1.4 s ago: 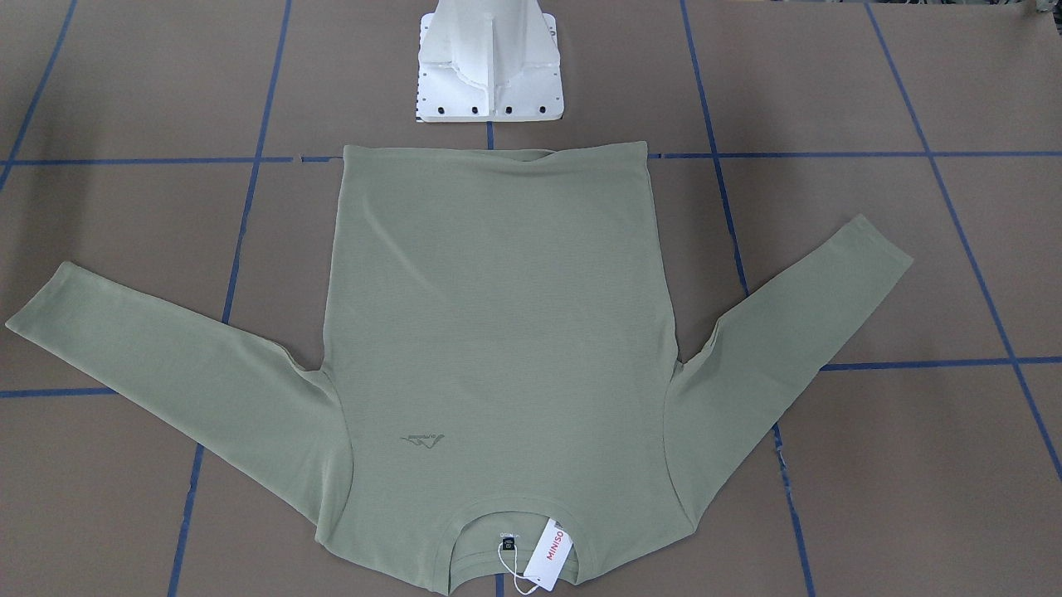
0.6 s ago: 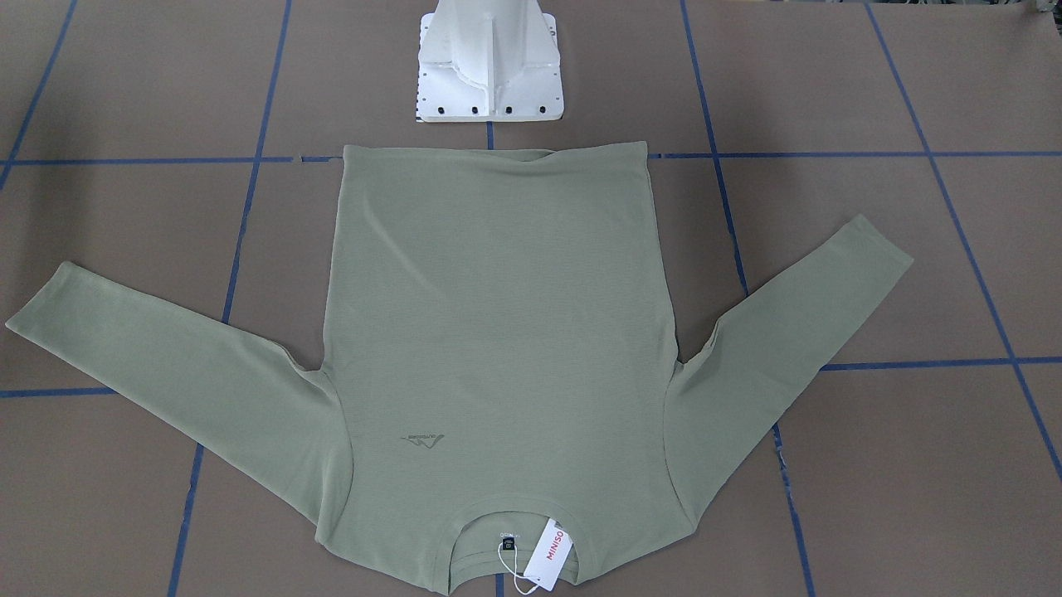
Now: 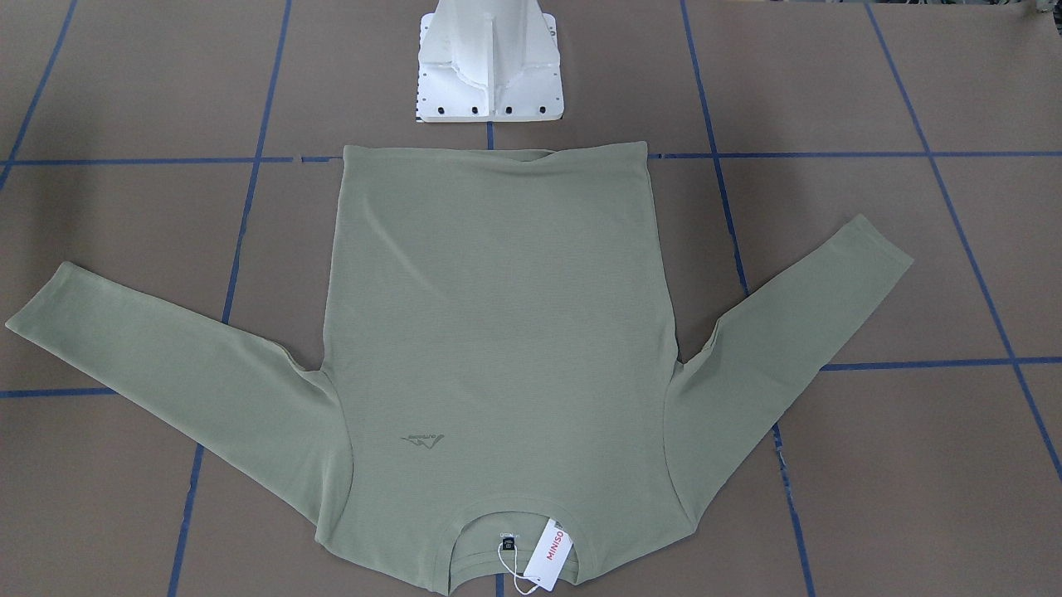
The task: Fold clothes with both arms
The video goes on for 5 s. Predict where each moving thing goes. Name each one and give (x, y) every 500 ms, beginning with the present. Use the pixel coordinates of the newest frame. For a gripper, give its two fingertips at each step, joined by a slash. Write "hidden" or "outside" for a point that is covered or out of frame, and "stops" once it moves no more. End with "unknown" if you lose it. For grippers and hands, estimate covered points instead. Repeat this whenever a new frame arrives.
robot's right gripper: outside outside outside (16, 317)/outside (29, 316)/outside (32, 317)/outside (38, 318)/(0, 325) (39, 322)/(7, 327) (29, 329)/(26, 329) (36, 332)/(33, 332) (48, 305)/(45, 305)

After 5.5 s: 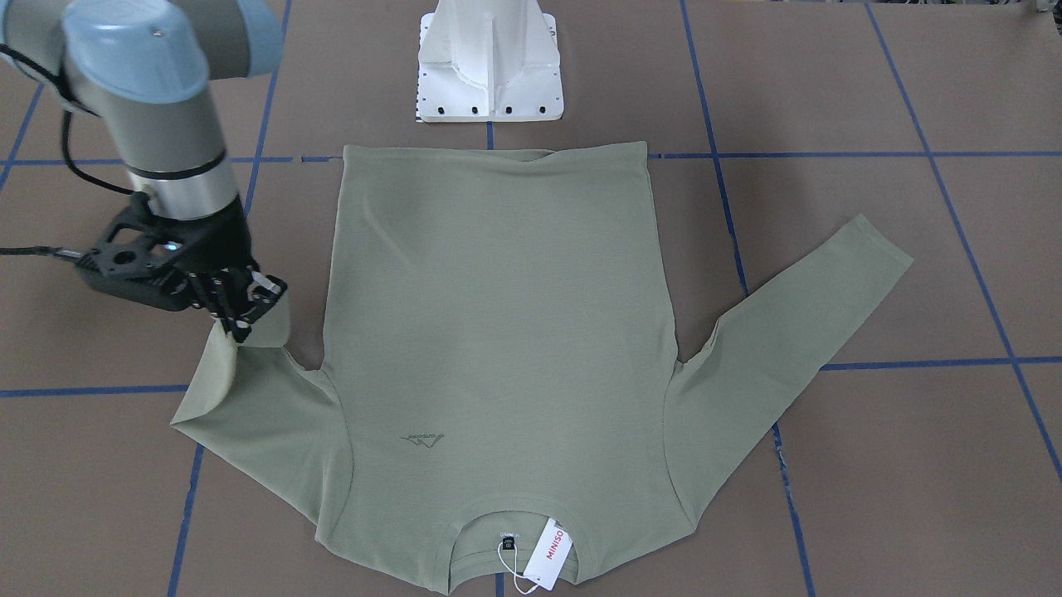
green long-sleeved shirt: (511, 368) (519, 367) (527, 366) (536, 365) stops
robot's left gripper: outside outside outside outside outside outside outside outside/(1041, 222) (999, 233)/(938, 208) (918, 232)/(865, 208) (892, 234)/(842, 211)
robot's right gripper: (240, 338)/(237, 337) (467, 388)/(464, 387) (592, 387)/(589, 387) (645, 360)/(642, 360) (657, 373)/(654, 373) (682, 384)/(661, 382) (688, 392)/(610, 385) (524, 398)/(439, 399) (264, 380)/(174, 399) (53, 341)/outside (13, 323)/outside

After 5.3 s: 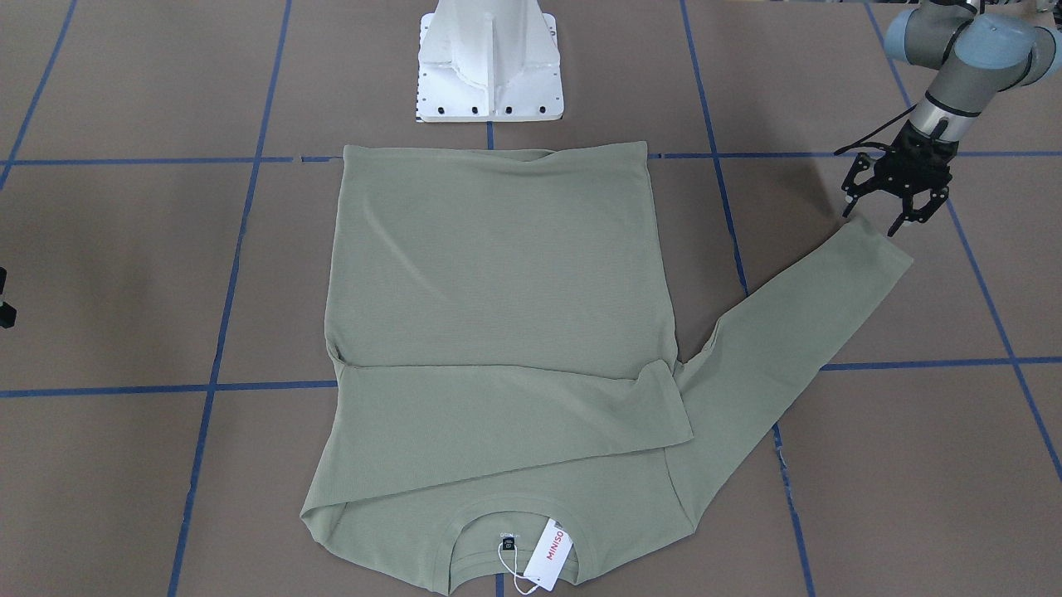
green long-sleeved shirt: (536, 365) (536, 365) (536, 366) (536, 366) (525, 368) (514, 369) (509, 370) stops
robot's left gripper: (888, 235)/(843, 215) (877, 234)/(845, 220) (866, 235)/(857, 231) (864, 261)/(863, 260) (819, 335)/(817, 335) (645, 380)/(643, 379) (438, 374)/(436, 374) (389, 339)/(386, 338) (386, 327)/(347, 309) (459, 339)/(395, 304) (640, 340)/(574, 302)
robot's right gripper: (10, 322)/outside (9, 323)/outside (7, 322)/outside outside outside outside outside outside outside outside (230, 344)/(150, 360)

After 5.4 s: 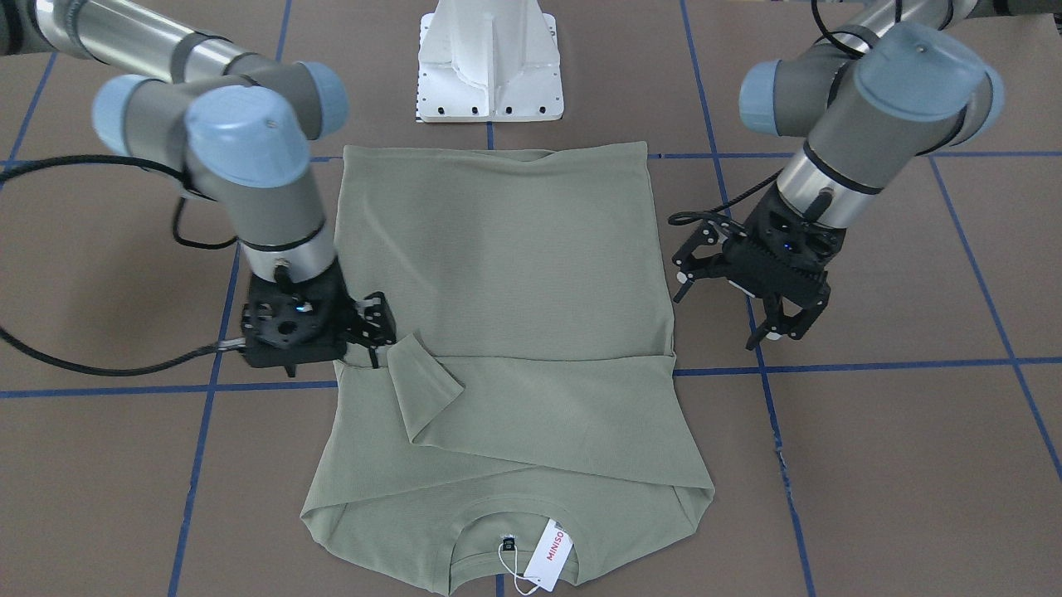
robot's left gripper: (754, 344)/(689, 300) (780, 342)/(716, 298) (782, 341)/(718, 298) (782, 341)/(718, 298) (782, 341)/(718, 298) (782, 341)/(718, 298) (782, 341)/(718, 297) (778, 335)/(713, 292) (775, 331)/(710, 287) stops
robot's right gripper: (393, 367)/(319, 375) (470, 380)/(411, 384) (477, 388)/(435, 391) (479, 393)/(445, 395) (472, 393)/(444, 396) (469, 392)/(444, 394) (456, 394)/(455, 394) (407, 400)/(407, 401) (339, 425)/(338, 425) (326, 432)/(324, 433) (381, 401)/(329, 411)

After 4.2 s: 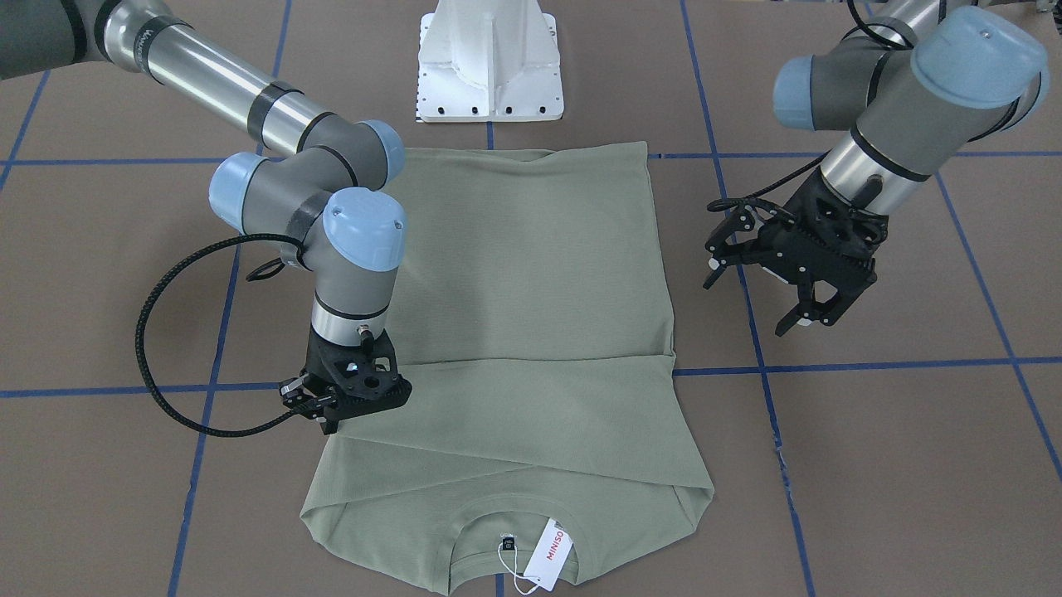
robot's left gripper: (774, 330)/(709, 287) (774, 330)/(709, 287) (766, 309)/(699, 278) (712, 230)/(654, 212) (670, 192)/(625, 182) (647, 162)/(614, 158) (652, 156)/(620, 154) (649, 153)/(618, 151) (634, 153)/(625, 153) (620, 138)/(619, 138) (611, 129)/(609, 129)
robot's right gripper: (329, 429)/(328, 429) (340, 430)/(323, 434) (385, 371)/(318, 382) (350, 242)/(287, 247) (336, 147)/(283, 144) (344, 125)/(299, 126) (344, 128)/(298, 130) (343, 129)/(298, 131) (341, 135)/(297, 136) (339, 151)/(303, 147) (365, 161)/(333, 158)

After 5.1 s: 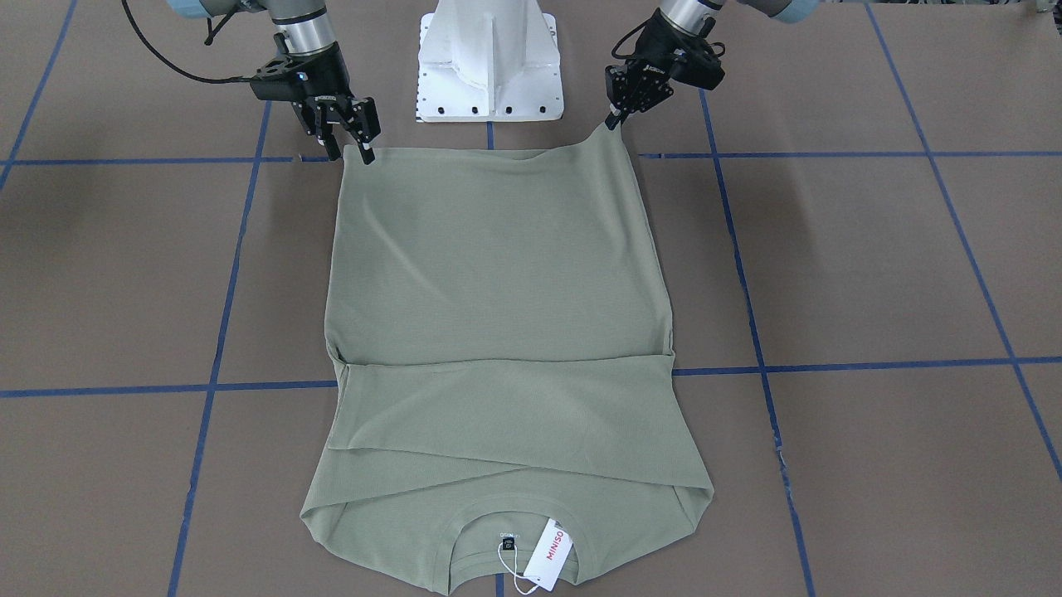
green long-sleeved shirt: (503, 368) (503, 368) (503, 368) (503, 368) (503, 368) (503, 368) (502, 360) (500, 341) (497, 322) (497, 315) (499, 328)
robot's left gripper: (610, 129)/(608, 129) (610, 129)/(608, 129) (611, 130)/(610, 129) (612, 130)/(610, 130) (611, 129)/(610, 129) (610, 129)/(608, 128) (607, 120)/(605, 120) (620, 10)/(618, 10) (619, 52)/(617, 51) (671, 182)/(669, 181) (683, 290)/(680, 290)
robot's right gripper: (370, 164)/(338, 161) (368, 165)/(336, 161) (371, 156)/(339, 153) (367, 157)/(336, 154) (364, 160)/(339, 157) (360, 161)/(345, 159) (348, 147)/(346, 147) (307, 48)/(305, 48) (316, 82)/(314, 82) (330, 192)/(329, 191) (335, 309)/(333, 309)

